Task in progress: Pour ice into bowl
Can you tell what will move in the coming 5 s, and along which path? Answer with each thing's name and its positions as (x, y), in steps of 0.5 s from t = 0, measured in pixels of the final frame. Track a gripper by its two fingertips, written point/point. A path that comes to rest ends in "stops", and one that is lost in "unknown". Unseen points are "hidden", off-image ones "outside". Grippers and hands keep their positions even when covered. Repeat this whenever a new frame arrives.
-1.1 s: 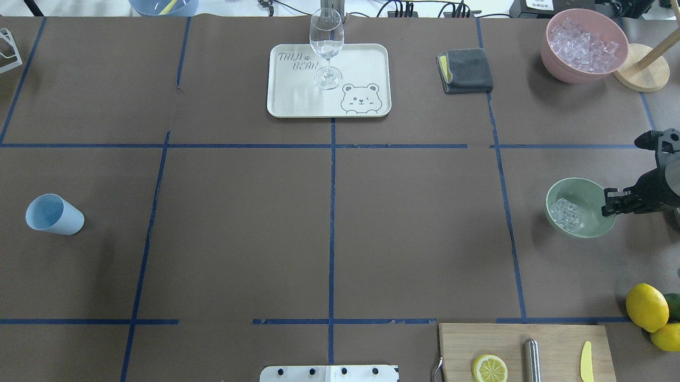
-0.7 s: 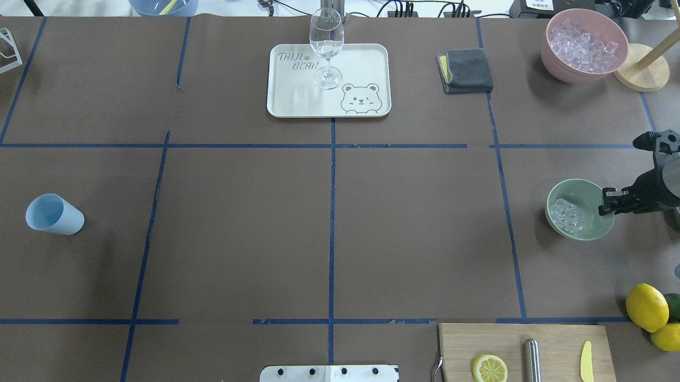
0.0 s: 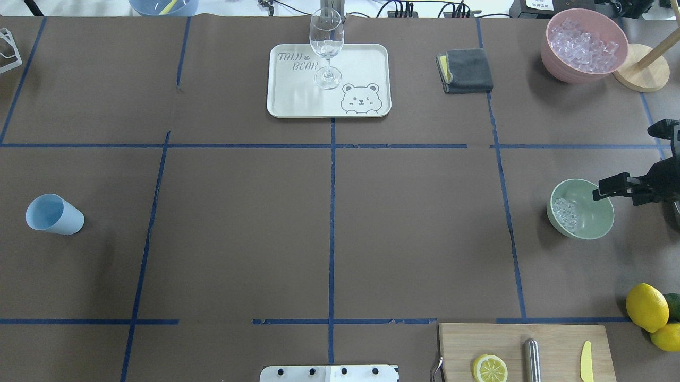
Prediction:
robot's right gripper: (596, 197)/(633, 201) (667, 172)/outside outside outside outside outside outside outside outside outside outside

